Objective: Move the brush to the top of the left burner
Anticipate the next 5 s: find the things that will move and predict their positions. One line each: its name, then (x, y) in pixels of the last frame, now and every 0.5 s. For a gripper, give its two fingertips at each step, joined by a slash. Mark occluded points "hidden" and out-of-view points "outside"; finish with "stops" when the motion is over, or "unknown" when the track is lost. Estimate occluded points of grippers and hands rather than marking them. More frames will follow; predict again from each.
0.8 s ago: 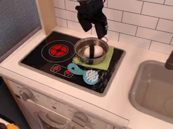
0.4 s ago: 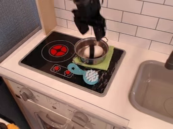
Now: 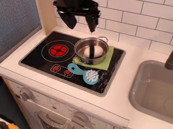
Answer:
teal brush with white bristles: (85, 74) (85, 74) (85, 74) (85, 74) (85, 71) (84, 71) (84, 70) (78, 73) (67, 74) (60, 46) (64, 34)
black robot gripper: (72, 29)/(92, 32) (75, 49)/(97, 49) (79, 70)/(101, 65) (80, 81)/(102, 74) (80, 85)/(100, 76) (80, 85)/(99, 77) (84, 81)/(98, 75) (78, 85)/(93, 79) (67, 86)/(82, 80) (60, 58)/(75, 53) (65, 44)/(78, 40)

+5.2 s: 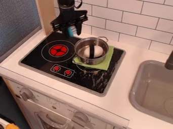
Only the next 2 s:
teal brush with white bristles: (65, 29) (64, 32) (64, 37) (64, 38) (64, 39)
black robot gripper: (67, 38)/(79, 35) (65, 40)/(76, 38) (64, 44)/(77, 42) (63, 44)/(78, 41) (61, 42)/(78, 38)

